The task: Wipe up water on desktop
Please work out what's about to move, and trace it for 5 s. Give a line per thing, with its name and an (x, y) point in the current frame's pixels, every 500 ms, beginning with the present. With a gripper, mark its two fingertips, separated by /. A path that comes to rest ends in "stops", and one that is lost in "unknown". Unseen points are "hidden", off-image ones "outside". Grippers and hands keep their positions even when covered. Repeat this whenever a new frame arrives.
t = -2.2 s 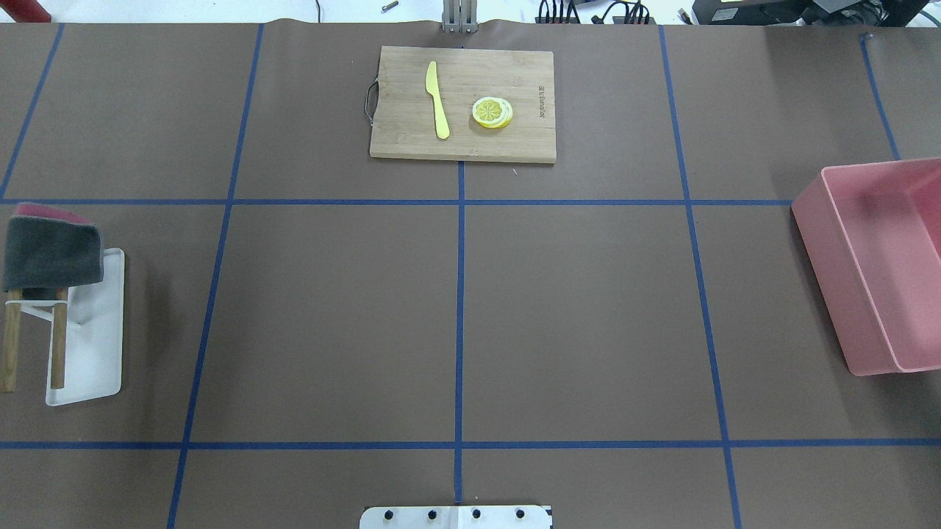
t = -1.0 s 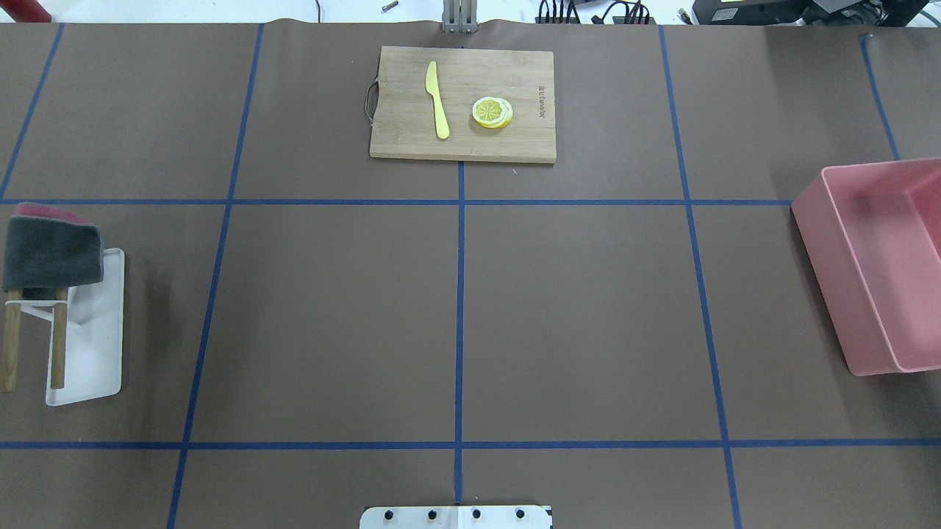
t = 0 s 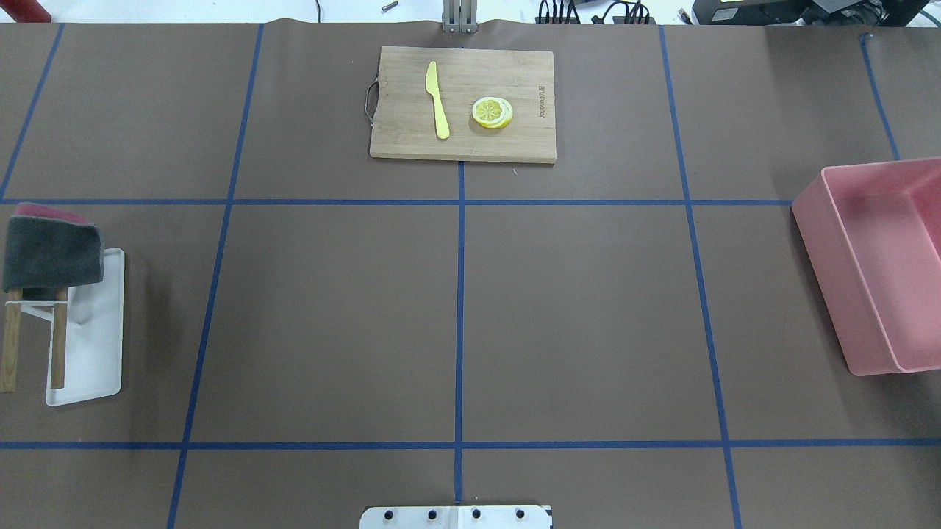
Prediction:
grey and pink cloth: (53, 251) (53, 251) (53, 251) (53, 251) (53, 250) (53, 250) (49, 248) (49, 240) (65, 217) (106, 183) (148, 150)
robot's left gripper: outside outside outside outside/(12, 224) outside/(30, 246) (12, 244)/(24, 246) (18, 243)/(19, 244) (21, 236)/(22, 236) (5, 207)/(6, 207) (32, 141)/(33, 140) (90, 102)/(92, 101)

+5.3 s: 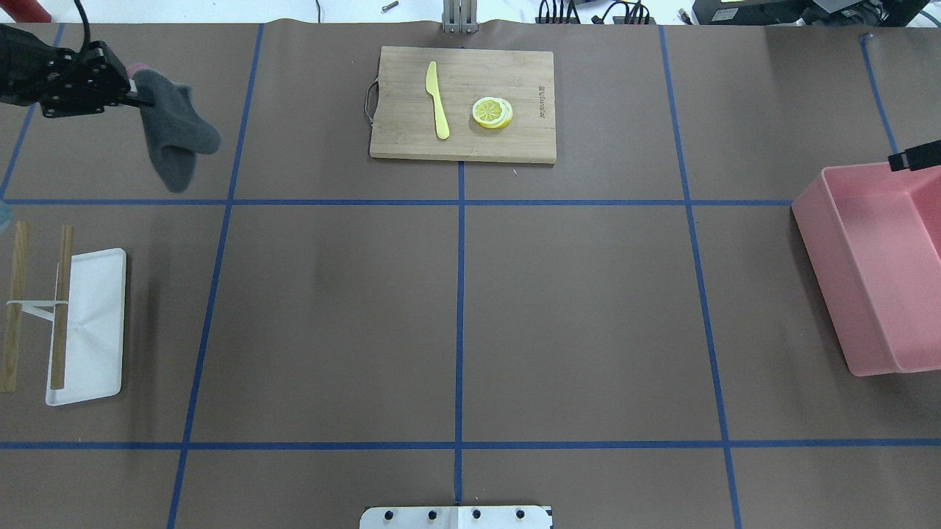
grey and pink cloth: (175, 128) (298, 157) (387, 190) (456, 218) (462, 220) (464, 220) (466, 228) (470, 237) (474, 238) (475, 242) (475, 246)
robot's left gripper: (152, 102)/(154, 101) (286, 131)/(287, 130) (382, 166)/(384, 165) (442, 184)/(444, 183) (448, 184)/(450, 183) (450, 183)/(451, 182) (450, 189)/(451, 188) (463, 211)/(464, 210) (469, 219)/(470, 218) stops
robot's right gripper: (892, 164)/outside (739, 144)/(789, 118) (602, 166)/(654, 133) (521, 201)/(574, 163) (490, 243)/(542, 201) (482, 261)/(529, 221) (486, 253)/(530, 215) (488, 248)/(529, 212) (491, 243)/(524, 215) (501, 230)/(511, 222) (507, 223)/(508, 222)

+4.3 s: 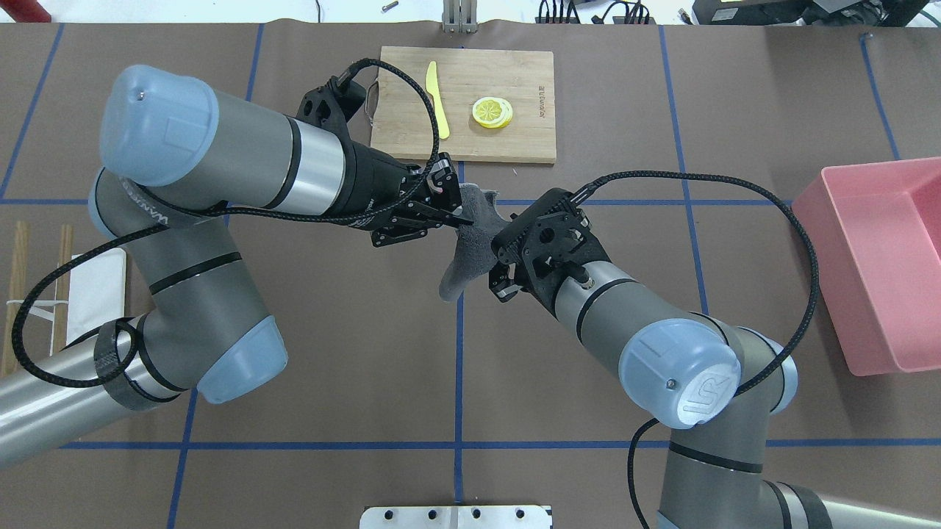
grey and pink cloth: (475, 241) (476, 245) (473, 249) (504, 237) (536, 225) (592, 234) (642, 244) (641, 268) (627, 285) (596, 291) (566, 297)
robot's left gripper: (468, 220)/(470, 219) (467, 221)/(469, 220) (443, 223)/(456, 214) (337, 176)/(387, 154) (203, 110)/(259, 113) outside/(59, 118) outside outside stops
robot's right gripper: (498, 235)/(515, 220) (506, 224)/(508, 223) (508, 217)/(510, 216) (520, 195)/(522, 194) (564, 184)/(565, 183) (649, 187)/(651, 186) (706, 210)/(708, 209) (730, 250)/(732, 249) (630, 289)/(632, 289) (513, 288)/(515, 288) (532, 303)/(534, 303)

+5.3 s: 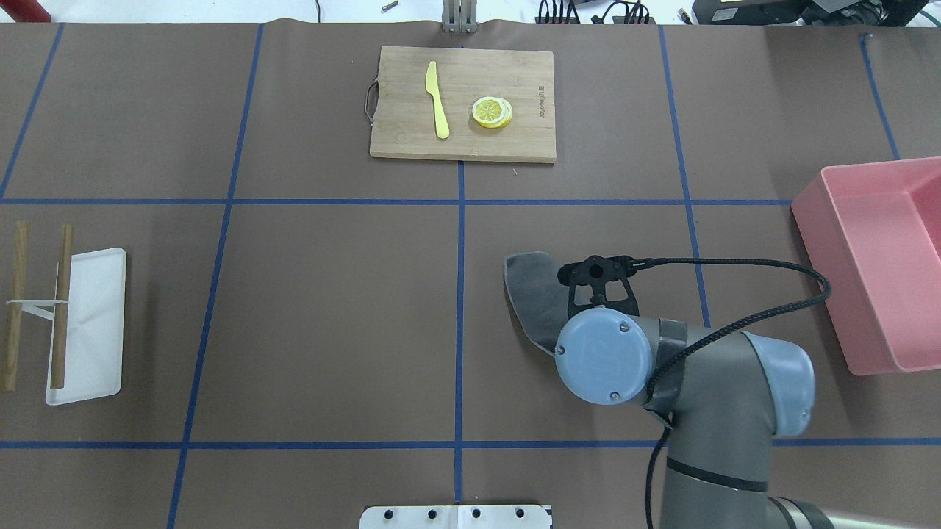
grey and pink cloth: (545, 301) (622, 352) (653, 374) hidden hidden (448, 382) (468, 381) (562, 368) (636, 367) (648, 370) (556, 367)
robot's right gripper: (610, 341)/(612, 341) (733, 396)/(735, 395) (750, 417)/(752, 416) (609, 383)/(611, 383) (511, 377)/(513, 377) (462, 400)/(463, 400) (504, 404)/(506, 404) (618, 381)/(620, 381) (765, 401)/(767, 401) (697, 392)/(699, 392) (562, 397)/(564, 397)

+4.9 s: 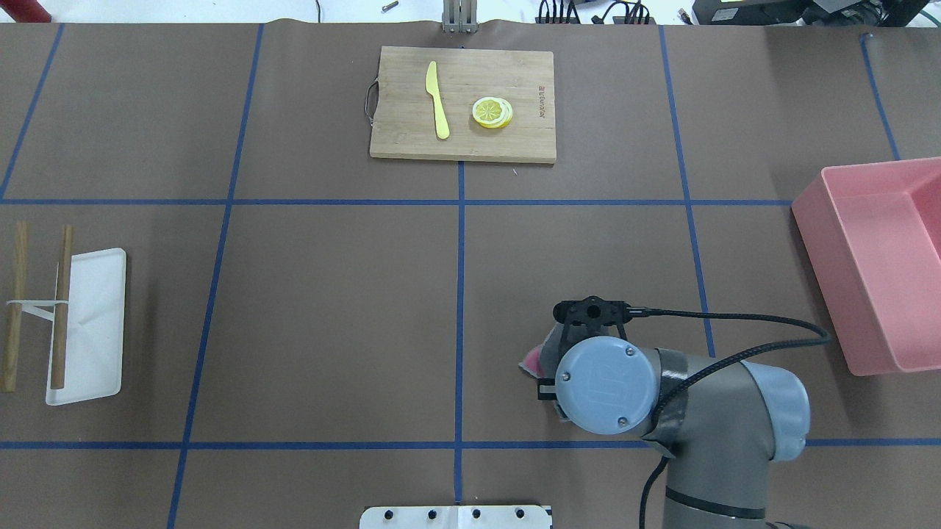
grey and pink cloth: (566, 369) (510, 358) (499, 347) (600, 282) (772, 250) (895, 260) hidden (938, 284) (923, 298) (910, 312) (910, 312)
robot's right gripper: (585, 394)/(586, 394) (494, 394)/(496, 394) (500, 357)/(502, 357) (633, 269)/(635, 269) (845, 230)/(847, 230) outside outside outside outside outside outside

